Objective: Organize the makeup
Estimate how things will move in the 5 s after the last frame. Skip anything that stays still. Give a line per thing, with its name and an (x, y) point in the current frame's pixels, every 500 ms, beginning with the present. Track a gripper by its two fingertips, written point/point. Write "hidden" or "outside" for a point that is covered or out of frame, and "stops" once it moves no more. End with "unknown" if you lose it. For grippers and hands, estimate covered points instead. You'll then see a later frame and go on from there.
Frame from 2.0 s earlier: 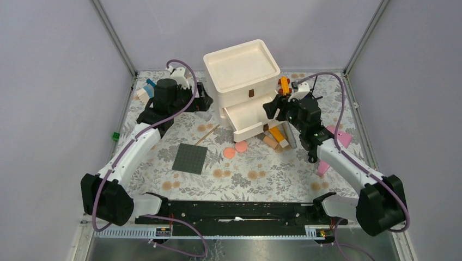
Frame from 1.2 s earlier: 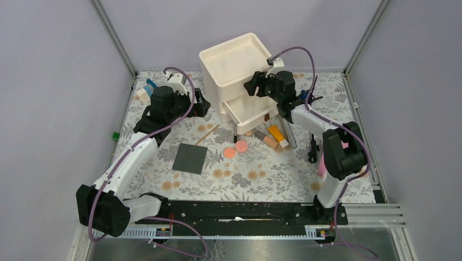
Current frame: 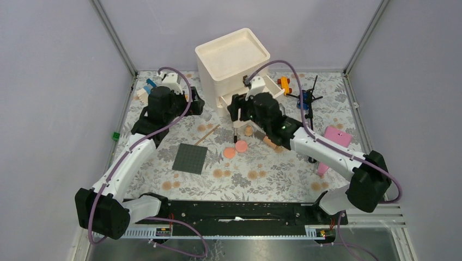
lip gloss tube with black cap: (235, 134) hidden hidden hidden hidden hidden hidden hidden (226, 142) (238, 110) hidden
robot's left gripper: (183, 102)/(203, 101) (163, 100)/(185, 95) stops
robot's right gripper: (228, 107)/(243, 102) (224, 143)/(238, 139) (222, 141)/(236, 137) (226, 138)/(239, 136) (228, 138)/(240, 137) (230, 136)/(239, 135) (233, 135)/(236, 135) (228, 148)/(231, 147) (229, 147)/(231, 145) (242, 109)/(243, 106) (246, 96)/(246, 93)

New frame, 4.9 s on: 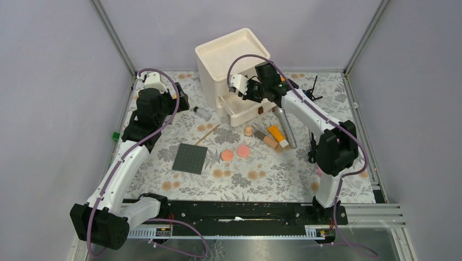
lip gloss tube with black cap: hidden hidden hidden (247, 99) (247, 99) (246, 100) (244, 104) (242, 109) stops
thin wooden makeup pencil: (207, 135) (207, 135) (207, 135) (207, 135) (207, 135) hidden hidden (208, 135) (217, 140) (222, 143) (225, 146)
robot's left gripper: (164, 100)/(186, 95) (164, 100)/(186, 96) (164, 100)/(186, 96) (165, 101)/(187, 96) (184, 130)/(203, 126) (196, 137)/(214, 137) (200, 135)/(216, 136) (209, 135)/(214, 135) (219, 138)/(219, 138) (222, 144)/(224, 144) (219, 139)/(227, 140)
robot's right gripper: (246, 96)/(247, 93) (245, 101)/(245, 94) (246, 99)/(253, 84) (261, 92)/(278, 87) (264, 122)/(279, 121) (264, 130)/(279, 128) (264, 132)/(278, 130) (264, 132)/(278, 129) (265, 133)/(279, 131) (273, 136)/(289, 136) (275, 136)/(292, 136)

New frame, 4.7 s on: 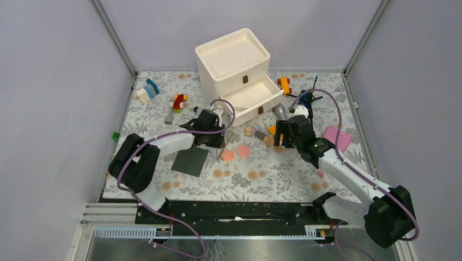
robot's left gripper: (220, 144)/(225, 145) (214, 130)/(226, 132) (189, 123)/(209, 119) (177, 123)/(198, 116) (173, 113)/(195, 109) (171, 119)/(193, 116) (169, 119)/(191, 116) (168, 119)/(190, 115) (167, 119)/(189, 115) stops
robot's right gripper: (275, 137)/(292, 137) (275, 135)/(292, 136) (270, 133)/(286, 134) (265, 137)/(281, 135) (244, 155)/(261, 147) (238, 154)/(255, 146) (239, 155)/(251, 149) (241, 148)/(252, 143) (242, 127)/(254, 122) (241, 104)/(253, 100) (236, 103)/(251, 97)

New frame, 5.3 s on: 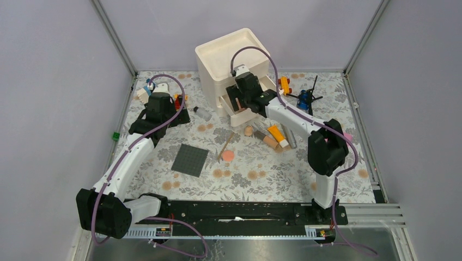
robot's left gripper: (165, 119)/(186, 115) (166, 119)/(187, 115) (172, 120)/(192, 116) (173, 118)/(194, 115) (176, 117)/(196, 113) (176, 82)/(196, 76) (185, 38)/(205, 34) (196, 42)/(215, 44) (195, 45)/(213, 49) (198, 48)/(213, 51) (202, 48)/(215, 51)
robot's right gripper: (237, 102)/(253, 95) (257, 95)/(278, 92) (281, 119)/(301, 123) (274, 129)/(294, 131) (260, 124)/(277, 124) (277, 120)/(296, 124) (285, 132)/(305, 135) (284, 135)/(304, 139) (282, 137)/(302, 140) (281, 138)/(301, 141) (276, 108)/(298, 111)

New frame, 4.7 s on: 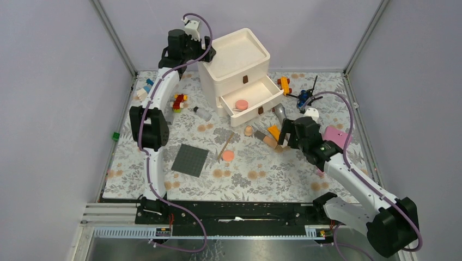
dark red lip pencil: (274, 109) hidden hidden hidden (274, 109) (274, 109) (274, 109) (275, 108) (277, 107) (275, 105) (263, 97)
robot's right gripper: (280, 135)/(301, 138) (273, 107)/(294, 110) (268, 116)/(285, 117) (271, 106)/(287, 109) (293, 78)/(304, 83) (281, 78)/(287, 81) (276, 90)/(282, 93) (275, 97)/(281, 100) (278, 99)/(279, 100) (284, 96)/(287, 97) (295, 73)/(298, 74)

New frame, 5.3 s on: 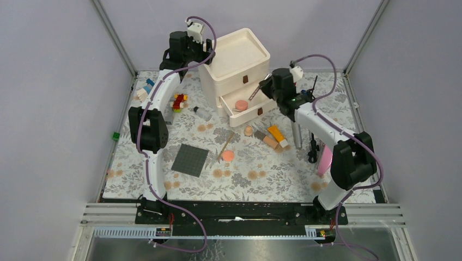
cream drawer organizer: (237, 76) (237, 76) (237, 76) (237, 76) (236, 75) (235, 74) (232, 71) (230, 68) stops
lip gloss tube with black cap: (242, 110) (242, 110) (242, 110) (242, 110) (240, 108) (239, 106) (237, 102) (235, 99) (235, 99) hidden hidden
round pink makeup puff: (241, 105) (240, 104) (240, 103) (239, 102) (238, 101) (236, 99) (234, 95) (233, 93) (233, 92) hidden hidden
dark red lip pencil: (255, 92) (255, 94) (255, 96) (255, 98) (253, 96) (250, 95) (247, 91) (244, 89) (243, 88) hidden hidden
robot's right gripper: (263, 82)/(264, 84) (255, 86)/(256, 87) (252, 86)/(259, 93) (263, 90)/(271, 92) (257, 113)/(268, 111) (255, 112)/(265, 109) (250, 106)/(260, 104) (251, 102)/(261, 98) (254, 93)/(263, 89) (249, 87)/(258, 83) (243, 83)/(254, 80)

